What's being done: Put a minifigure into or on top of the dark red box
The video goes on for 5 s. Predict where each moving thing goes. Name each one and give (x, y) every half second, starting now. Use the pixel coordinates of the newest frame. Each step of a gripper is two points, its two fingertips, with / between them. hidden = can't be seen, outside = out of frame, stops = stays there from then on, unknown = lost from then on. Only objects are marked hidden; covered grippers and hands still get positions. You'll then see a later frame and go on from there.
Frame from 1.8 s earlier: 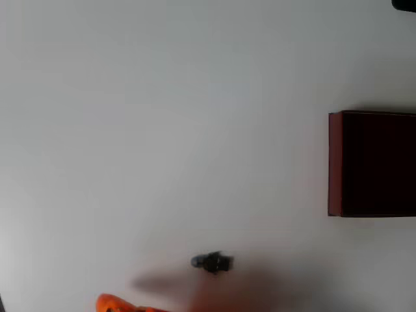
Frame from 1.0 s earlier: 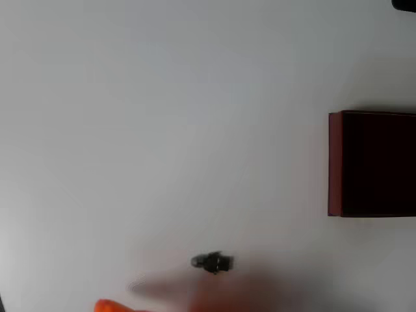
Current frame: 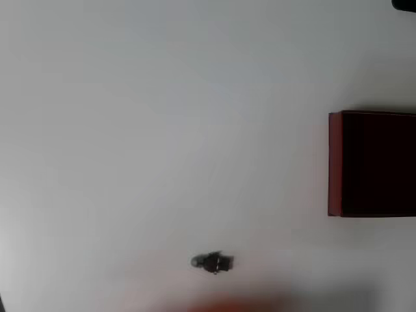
gripper: outside outside (40, 300)/(39, 298) (105, 269)/(110, 258) (135, 274)/(138, 258) (148, 266)/(154, 249) (182, 262)/(199, 249) (194, 289)/(216, 287) (193, 272)/(215, 270) (206, 283)/(228, 283) (206, 275)/(227, 275)

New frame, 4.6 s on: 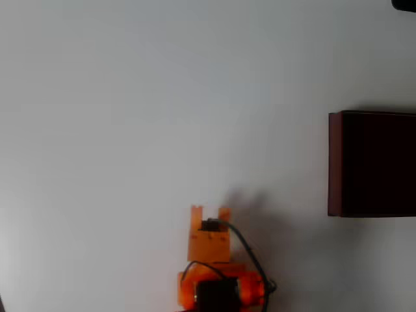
dark minifigure: hidden hidden hidden (203, 239) hidden (190, 224) (190, 224) (190, 224) (190, 224) (196, 225) (197, 226)
gripper: (206, 285)/(227, 285) (205, 272)/(227, 272) (203, 270)/(227, 269) (193, 247)/(216, 245) (187, 230)/(211, 223) (161, 230)/(174, 209) (148, 226)/(155, 203) (156, 231)/(160, 209) (165, 231)/(167, 211) (169, 236)/(170, 226) (170, 233)/(170, 233)

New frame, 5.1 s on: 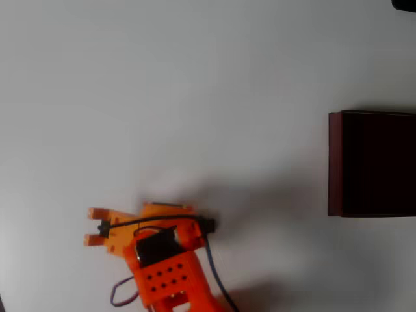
dark minifigure: (197, 226) (197, 226) hidden hidden (197, 226) hidden hidden (189, 235) (189, 235) hidden hidden
gripper: (169, 232)/(169, 232) (165, 222)/(165, 222) (202, 233)/(210, 217) (200, 223)/(209, 207) (192, 247)/(196, 233) (186, 242)/(189, 229) (181, 248)/(184, 235) (167, 251)/(170, 235) (171, 254)/(172, 242) (175, 249)/(176, 237) (177, 248)/(178, 241)

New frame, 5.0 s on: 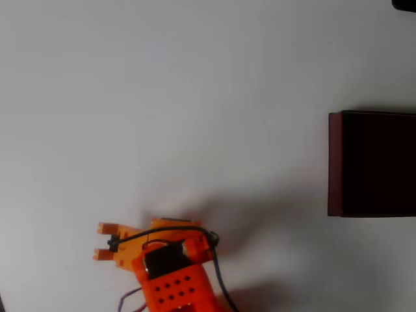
gripper: (177, 248)/(178, 241) (176, 252)/(177, 246) (180, 217)/(182, 211) (265, 163)/(269, 156) (316, 131)/(320, 125) (354, 140)/(359, 135) (354, 141)/(366, 131) (283, 136)/(283, 136) (143, 184)/(143, 184) (116, 225)/(116, 225) (119, 255)/(119, 255)

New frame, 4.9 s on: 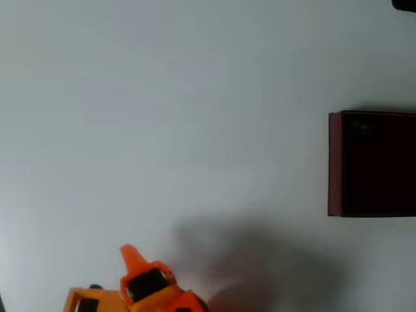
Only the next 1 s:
gripper: (122, 250)/(122, 250) (118, 268)/(118, 268) (119, 274)/(119, 274)

